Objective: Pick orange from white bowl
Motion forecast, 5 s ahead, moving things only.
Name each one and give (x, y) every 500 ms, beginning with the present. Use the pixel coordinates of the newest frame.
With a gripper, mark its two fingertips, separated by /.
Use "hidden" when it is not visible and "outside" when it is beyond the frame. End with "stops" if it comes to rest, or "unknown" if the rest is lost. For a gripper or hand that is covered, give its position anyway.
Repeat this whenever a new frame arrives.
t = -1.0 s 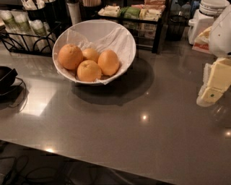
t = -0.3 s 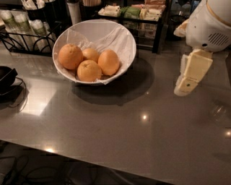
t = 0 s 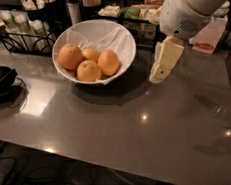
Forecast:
robot gripper with cream fingers: (153, 80)/(151, 21) (141, 77)/(141, 20) (128, 74)/(131, 20) (115, 71)/(122, 19) (96, 70)/(106, 24) (89, 70)/(99, 26) (83, 69)/(91, 27) (78, 68)/(84, 29) (75, 65)/(80, 33) (72, 64)/(75, 39) (69, 67)/(72, 43)

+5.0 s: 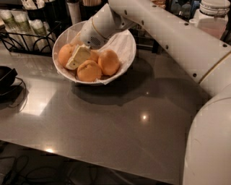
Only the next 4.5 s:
large orange: (70, 57) (70, 57) (70, 57) (70, 56) (70, 56) (70, 56) (75, 50) (87, 40) (103, 26) (116, 23)
robot gripper with cream fingers: (69, 67)/(72, 43) (66, 70)/(69, 45) (64, 69)/(67, 46) (63, 67)/(67, 46) (63, 66)/(67, 46) (63, 66)/(67, 46) (69, 61)/(73, 39) (80, 52)/(85, 28) (96, 39)/(100, 14) (108, 37)/(112, 12)

